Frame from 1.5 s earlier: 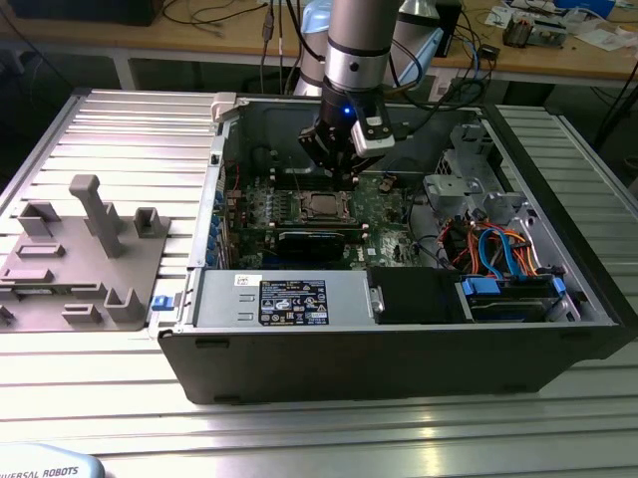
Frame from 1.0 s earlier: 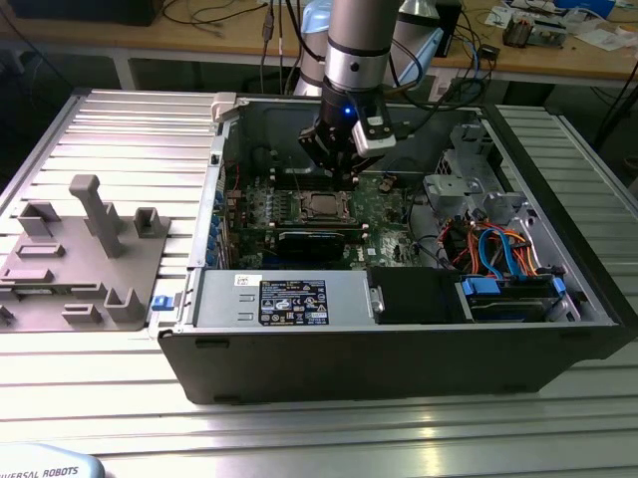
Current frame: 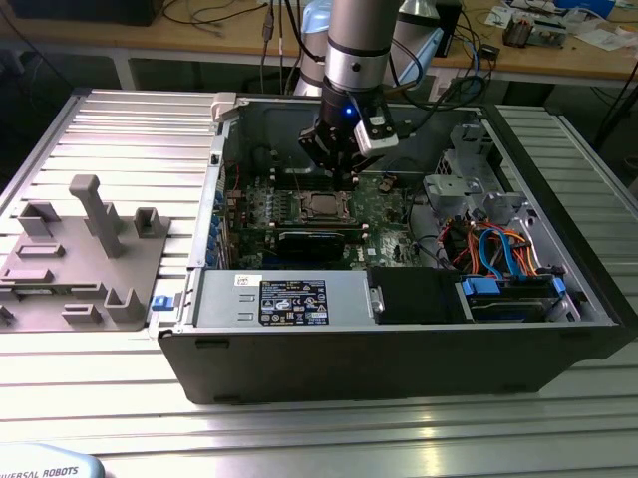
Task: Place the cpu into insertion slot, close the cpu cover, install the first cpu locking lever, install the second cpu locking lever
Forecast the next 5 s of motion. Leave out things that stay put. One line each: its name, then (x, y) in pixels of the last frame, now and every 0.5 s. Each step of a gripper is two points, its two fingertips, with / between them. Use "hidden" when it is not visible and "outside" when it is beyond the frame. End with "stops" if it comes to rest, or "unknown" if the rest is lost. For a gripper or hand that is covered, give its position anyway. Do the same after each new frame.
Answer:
gripper: (337, 187)/(337, 187) (337, 186)/(337, 186) (337, 184)/(337, 184) (337, 184)/(336, 184) (337, 184)/(336, 184) (337, 184)/(336, 184) (333, 184)/(333, 184) (328, 184)/(327, 184) (322, 184)/(321, 184) (314, 184)/(313, 184) (307, 183)/(307, 183)

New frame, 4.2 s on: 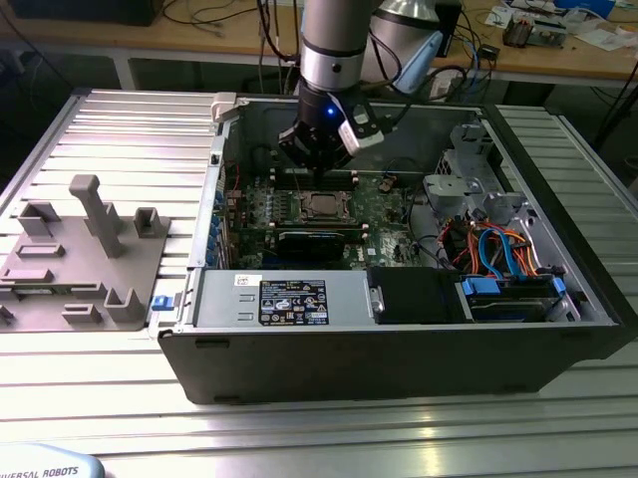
gripper: (319, 184)/(319, 184) (311, 184)/(311, 184) (305, 183)/(304, 183) (303, 179)/(302, 179) (296, 177)/(295, 177) (291, 177)/(290, 177) (287, 174)/(287, 174) (286, 170)/(286, 170) (285, 165)/(284, 165) (288, 164)/(287, 164) (291, 164)/(291, 164)

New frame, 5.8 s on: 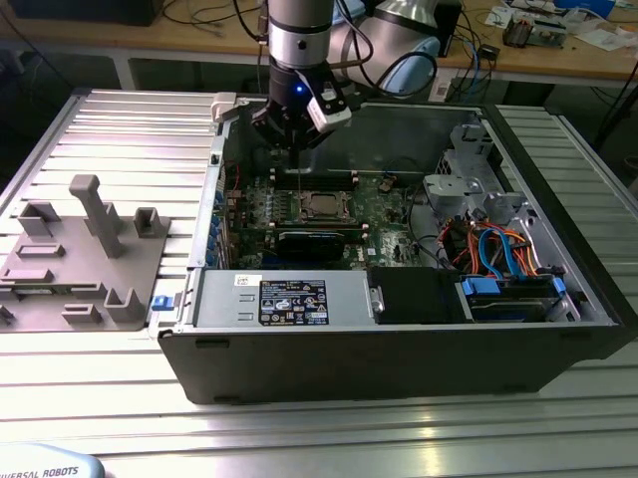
metal cpu locking lever: (299, 173) (301, 173) (305, 174) (315, 180) (319, 183) stops
gripper: (294, 165)/(294, 165) (296, 165)/(296, 165) (301, 165)/(300, 165) (303, 166)/(303, 166) (303, 166)/(303, 166) (304, 170)/(304, 170) (307, 172)/(307, 172) (312, 176)/(312, 176) stops

